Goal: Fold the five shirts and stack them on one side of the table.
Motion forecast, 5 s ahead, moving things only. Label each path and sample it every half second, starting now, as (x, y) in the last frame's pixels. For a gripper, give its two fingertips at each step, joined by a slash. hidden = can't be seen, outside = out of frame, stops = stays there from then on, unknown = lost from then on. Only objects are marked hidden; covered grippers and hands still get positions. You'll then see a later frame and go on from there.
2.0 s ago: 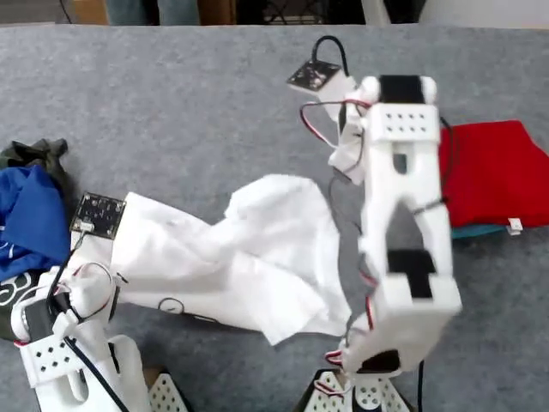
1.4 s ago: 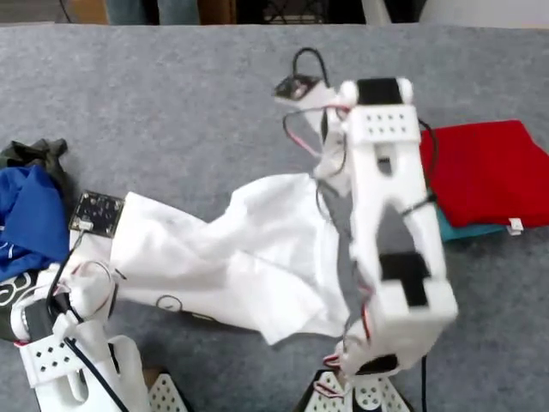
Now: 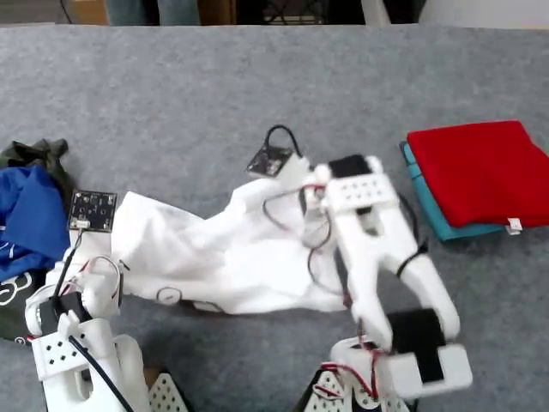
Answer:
white printed T-shirt: (226, 252) (226, 249) (225, 246) (224, 246) (223, 246) (223, 244) stops
left gripper: (120, 285)/(113, 287) (126, 285)/(119, 287) (131, 285)/(124, 287) stops
right gripper: (311, 261)/(321, 259) (317, 254)/(334, 253) (324, 247)/(347, 247) (303, 271)/(325, 268) (291, 285)/(309, 281) (299, 276)/(308, 273) (320, 248)/(330, 246) (327, 238)/(344, 236) (310, 258)/(332, 254) (301, 273)/(319, 268) (304, 264)/(315, 261)

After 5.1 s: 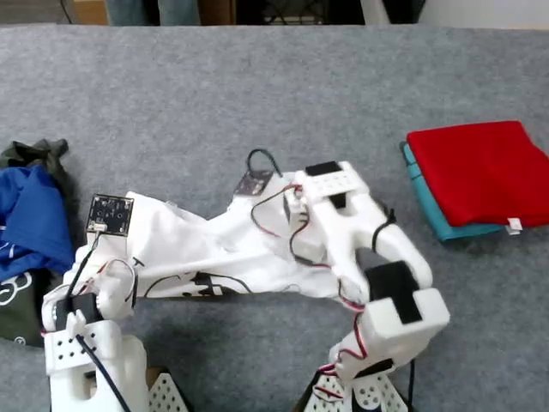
white printed T-shirt: (226, 240) (227, 237) (229, 230) (234, 221) (238, 219) (240, 220) (241, 220) (241, 220) (241, 220) (240, 218) (237, 196)
left gripper: (131, 288)/(124, 289) (131, 288)/(124, 289) (128, 279)/(121, 281) (135, 288)/(116, 285) (143, 223)/(118, 228) (154, 177)/(125, 188) (163, 180)/(133, 191) (142, 161)/(122, 167) (146, 165)/(133, 169) (166, 178)/(156, 180) (152, 141)/(144, 142)
right gripper: (305, 261)/(315, 258) (325, 212)/(335, 211) (338, 174)/(347, 174) (336, 161)/(346, 161) (332, 170)/(343, 170) (330, 179)/(342, 178) (330, 179)/(342, 178) (330, 179)/(342, 178) (330, 179)/(342, 178) (331, 178)/(342, 177) (341, 156)/(350, 155)

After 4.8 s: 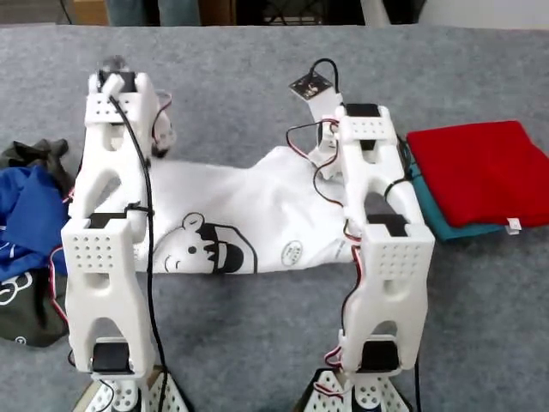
white printed T-shirt: (237, 214) (237, 179) (240, 179) (238, 183) (238, 203) (231, 216) (225, 229) (220, 239) stops
left gripper: (156, 160)/(148, 161) (146, 121)/(134, 126) (140, 129)/(111, 144) (148, 182)/(123, 188) (165, 249)/(152, 251) (153, 251)/(133, 252) (141, 253)/(114, 253) (129, 238)/(97, 243) (129, 210)/(98, 224) (132, 213)/(101, 227) (132, 213)/(101, 227)
right gripper: (331, 178)/(341, 177) (349, 134)/(360, 134) (341, 135)/(358, 135) (312, 161)/(333, 161) (300, 245)/(314, 242) (303, 212)/(320, 209) (306, 178)/(326, 176) (302, 151)/(324, 148) (287, 156)/(306, 150) (287, 152)/(306, 148) (287, 143)/(308, 140)

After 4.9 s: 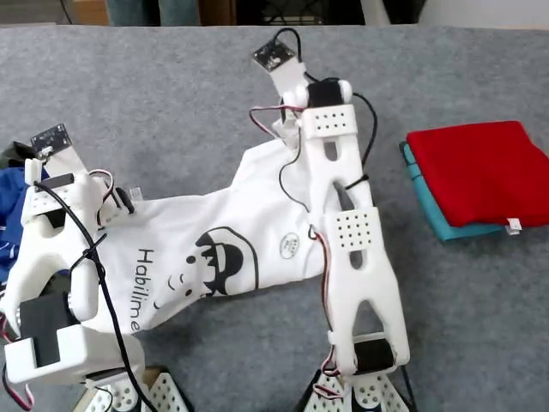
white printed T-shirt: (220, 239) (220, 239) (220, 231) (237, 213) (240, 210) (240, 210) (237, 203) (235, 199) (236, 200) (237, 202) (238, 205)
left gripper: (132, 213)/(101, 227) (133, 214)/(101, 227) (125, 210)/(97, 222) (117, 159)/(93, 174) (157, 166)/(132, 175) (161, 164)/(140, 177) (137, 141)/(125, 148) (126, 134)/(118, 138) (132, 153)/(123, 155) (137, 172)/(129, 173) (135, 184)/(127, 185)
right gripper: (287, 142)/(309, 139) (290, 147)/(302, 144) (300, 141)/(309, 139) (330, 133)/(339, 133) stops

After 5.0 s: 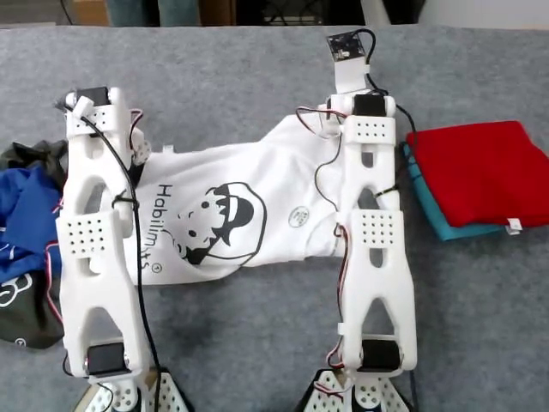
white printed T-shirt: (238, 205) (235, 206) (235, 206) (236, 205) (236, 205) (236, 205) (236, 205) (236, 205) (238, 170) (241, 128) (243, 100)
left gripper: (135, 184)/(127, 185) (122, 185)/(114, 186) (132, 165)/(122, 172) (142, 144)/(130, 157) (132, 137)/(119, 152) (132, 144)/(120, 157) (137, 155)/(123, 167) (130, 162)/(124, 167) (107, 112)/(99, 115) (59, 93)/(51, 96) (21, 83)/(12, 86)
right gripper: (333, 134)/(342, 134) (333, 134)/(342, 134) (332, 134)/(341, 134) (331, 134)/(341, 134) (331, 134)/(341, 134) (331, 134)/(341, 134) (331, 134)/(341, 134) (331, 134)/(341, 134) (347, 64)/(357, 64) (407, 26)/(421, 26) (445, 2)/(463, 2)

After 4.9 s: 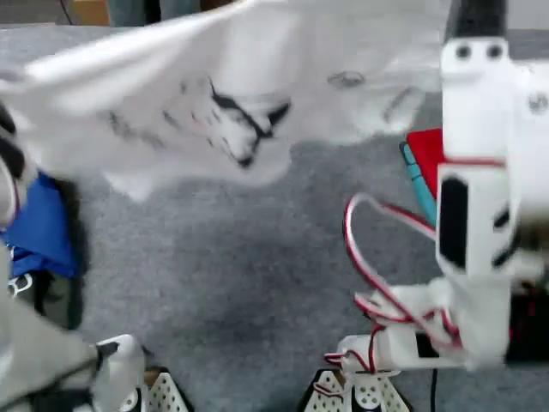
white printed T-shirt: (244, 93) (236, 127) (231, 153) (237, 154) (247, 191) (247, 195) (246, 200) (245, 203) (244, 203) (243, 205) (242, 207)
left gripper: (15, 84)/(7, 88) (43, 77)/(34, 81) (74, 74)/(65, 78) (112, 97)/(103, 101) (122, 169)/(113, 171) (120, 201)/(111, 203) (121, 221)/(113, 223) (121, 231)/(112, 233) (116, 235)/(107, 236) (113, 220)/(100, 223) (110, 193)/(93, 198)
right gripper: (463, 2)/(482, 2) (373, 4)/(388, 3) (301, 6)/(313, 4) (313, 25)/(324, 23) (343, 98)/(354, 98) (348, 171)/(358, 171) (349, 234)/(359, 234) (349, 264)/(358, 264) (346, 273)/(359, 274) (346, 264)/(363, 267) (348, 244)/(368, 247)

